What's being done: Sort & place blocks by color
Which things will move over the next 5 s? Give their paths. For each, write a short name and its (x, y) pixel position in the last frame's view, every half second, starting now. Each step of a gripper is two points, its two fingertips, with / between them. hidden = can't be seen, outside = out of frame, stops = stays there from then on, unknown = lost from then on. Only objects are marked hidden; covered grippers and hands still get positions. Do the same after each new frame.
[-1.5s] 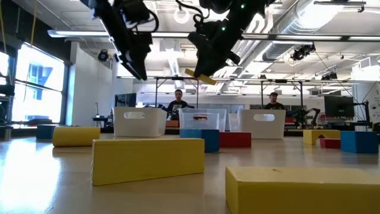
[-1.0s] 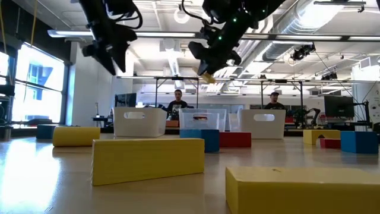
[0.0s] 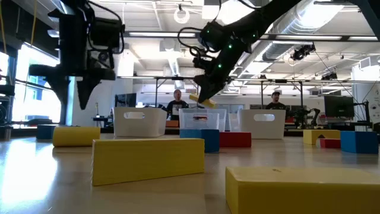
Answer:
flat yellow block: (202, 100) (201, 103) (200, 106) (199, 108) hidden hidden hidden hidden hidden hidden hidden
short blue block: (47, 131) (46, 131) (46, 131) (50, 130) (73, 122) (102, 98) (135, 65) (138, 53) (142, 38) (144, 28) (145, 19)
robot's left gripper: (65, 108)/(81, 109) (43, 120)/(61, 123) (41, 130)/(59, 134) (46, 136)/(57, 138) (62, 131)/(69, 131) (117, 101)/(122, 96) (140, 73)/(141, 68) (144, 61)/(144, 56) (149, 45)/(149, 40) (154, 28)/(153, 22) (155, 17)/(155, 11)
robot's right gripper: (200, 102)/(203, 101) (200, 106)/(203, 105) (201, 106)/(203, 105) (200, 107)/(205, 105) (194, 97)/(200, 96) (183, 68)/(187, 72) (170, 39)/(170, 49) (166, 33)/(166, 42) (157, 12)/(157, 23) (154, 3)/(154, 15) outside/(151, 5)

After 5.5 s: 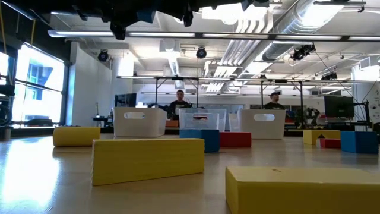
short blue block: (145, 9) (147, 8) (147, 10) (166, 49) (204, 84) (238, 98) (255, 104) hidden hidden hidden hidden
robot's left gripper: (156, 11)/(156, 4) (157, 8)/(156, 2) (157, 12)/(157, 4) (153, 37)/(154, 29) (150, 48)/(151, 41) (146, 56)/(147, 50) stops
robot's right gripper: outside/(151, 4) outside outside (163, 38)/(165, 42) (196, 79)/(199, 79) (231, 94)/(235, 92) (247, 103)/(251, 101) (251, 115)/(256, 114) (255, 105)/(260, 102) (273, 90)/(274, 88) (313, 107)/(304, 106)

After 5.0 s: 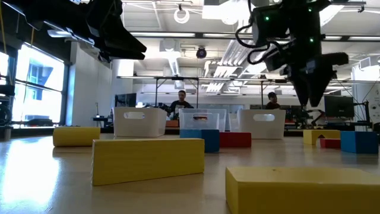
yellow arch block: (321, 137) (321, 137) (321, 137) (281, 117) (240, 96) (204, 75) (208, 88) (208, 106) (199, 127) (197, 131) (197, 131)
robot's left gripper: (146, 57)/(147, 51) (146, 57)/(147, 51) (146, 57)/(147, 52) (146, 57)/(147, 52) (146, 57)/(147, 52) (146, 57)/(147, 52) (145, 58)/(147, 52) (144, 61)/(145, 56) (143, 60)/(144, 54) (139, 58)/(140, 53) (128, 73)/(132, 70)
robot's right gripper: (313, 107)/(304, 106) (321, 128)/(308, 125) (322, 142)/(310, 139) (304, 135)/(299, 133) (227, 94)/(227, 95) (198, 73)/(201, 74) (203, 90)/(207, 90) (201, 102)/(205, 102) (197, 98)/(206, 98) (198, 88)/(204, 90) (217, 88)/(214, 93)

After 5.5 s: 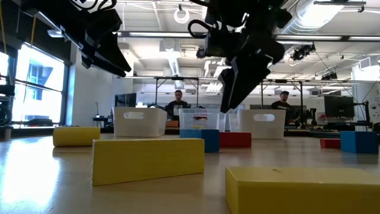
long red block: (230, 140) (230, 140) (229, 140) (220, 133) (190, 100) (168, 67) (160, 53) (157, 47) (154, 42) (147, 61) (140, 80)
robot's left gripper: (127, 75)/(131, 72) (127, 75)/(131, 71) (133, 69)/(138, 64) (140, 60)/(145, 53) (142, 58)/(143, 50) (142, 56)/(141, 48) (147, 47)/(145, 38) (150, 41)/(149, 33) (149, 38)/(149, 37) (145, 55)/(145, 54) (138, 73)/(139, 72)
robot's right gripper: (231, 108)/(223, 112) (240, 135)/(232, 135) (239, 142)/(236, 141) (234, 139)/(233, 139) (197, 101)/(197, 102) (175, 68)/(175, 68) (163, 50)/(163, 51) (160, 45)/(161, 47) (161, 47)/(162, 49) (165, 54)/(168, 58) (172, 62)/(178, 71)

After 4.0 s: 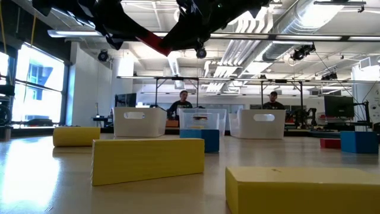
long red block: (154, 42) (147, 61) (140, 80) (134, 97) (135, 105) (135, 110) hidden hidden hidden hidden hidden
wide blue block: (199, 140) (199, 140) (199, 140) (199, 140) (199, 140) (199, 140) (199, 140) (199, 140) (200, 140) (201, 134) (203, 106)
robot's left gripper: (149, 38)/(149, 37) (145, 55)/(145, 54) (138, 73)/(139, 72) (131, 97)/(132, 97) (136, 104)/(138, 104) (137, 102)/(141, 102) (143, 85)/(148, 85) (145, 85)/(149, 85) (145, 85)/(150, 84) (145, 86)/(149, 85) (148, 84)/(152, 83)
robot's right gripper: (161, 47)/(162, 49) (165, 54)/(168, 58) (172, 62)/(178, 71) (171, 59)/(178, 71) (170, 51)/(177, 66) (169, 44)/(177, 63) (171, 53)/(182, 73) (183, 101)/(197, 115) (190, 137)/(204, 144) (199, 145)/(203, 147) (199, 104)/(202, 106)

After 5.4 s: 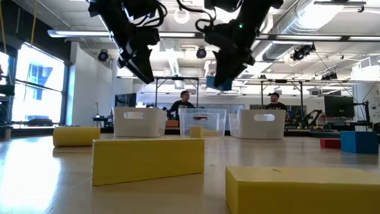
wide blue block: (219, 83) (242, 93) (256, 104) (259, 110) (259, 115) (259, 116) stops
yellow cylinder block: (77, 137) (77, 137) (77, 137) (77, 137) (77, 137) (77, 137) (77, 137) (84, 136) (131, 114) (171, 93) (188, 87)
robot's left gripper: (149, 83)/(153, 82) (145, 83)/(146, 79) (131, 84)/(132, 80) (122, 86)/(124, 79) (99, 86)/(103, 78) (82, 112)/(82, 109) (70, 142)/(67, 147) (72, 147)/(69, 149) (128, 124)/(127, 124) (166, 102)/(167, 102) (182, 99)/(185, 98)
robot's right gripper: (217, 87)/(220, 87) (242, 98)/(246, 97) (256, 109)/(259, 108) (256, 110)/(259, 110) (253, 110)/(259, 108) (253, 110)/(259, 108) (253, 110)/(260, 108) (251, 108)/(257, 108) (263, 99)/(267, 99) (287, 93)/(286, 93) (308, 85)/(305, 81)

